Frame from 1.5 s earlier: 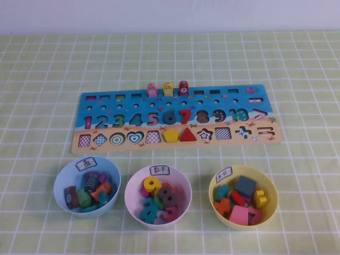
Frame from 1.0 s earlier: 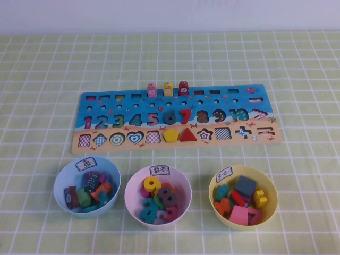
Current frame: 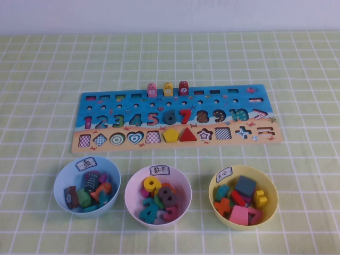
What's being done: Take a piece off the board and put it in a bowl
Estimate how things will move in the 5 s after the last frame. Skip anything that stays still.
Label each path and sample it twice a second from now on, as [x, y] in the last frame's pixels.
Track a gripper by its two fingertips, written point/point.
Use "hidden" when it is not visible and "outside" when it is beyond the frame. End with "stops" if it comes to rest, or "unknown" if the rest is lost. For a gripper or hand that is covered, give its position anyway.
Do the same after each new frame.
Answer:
robot's left gripper: outside outside outside outside outside outside outside outside [21, 127]/[21, 127] [99, 64]/[99, 64] [133, 71]/[154, 74]

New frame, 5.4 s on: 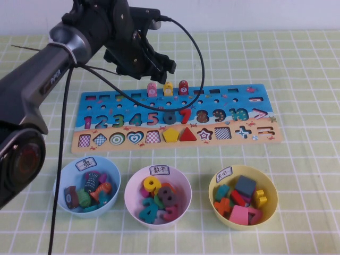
pink fish piece: [152, 90] [152, 90] [152, 90] [152, 90] [152, 90] [151, 87] [149, 82] [146, 78] [135, 80] [124, 83] hidden
robot's left gripper: [144, 76]/[163, 79] [142, 74]/[161, 77] [144, 81]/[163, 84] [144, 82]/[162, 85] [145, 86]/[160, 89] [148, 87]/[156, 88] [148, 79]/[156, 80] [142, 70]/[150, 73] [144, 46]/[152, 49] [116, 74]/[125, 79] [63, 138]/[75, 144]

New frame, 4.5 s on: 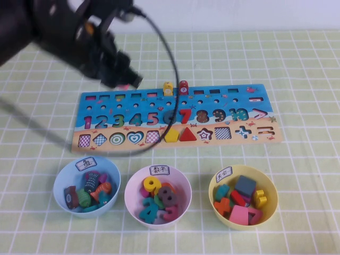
pink fish piece: [124, 83] hidden hidden hidden hidden hidden [89, 195] stops
robot's left gripper: [116, 74]/[125, 79] [63, 138]/[75, 144] [80, 164]/[90, 169] [79, 178]/[96, 188] [74, 189]/[83, 193] [70, 173]/[70, 174] [48, 198]/[48, 198] [28, 200]/[28, 200] [0, 222]/[1, 222] outside outside

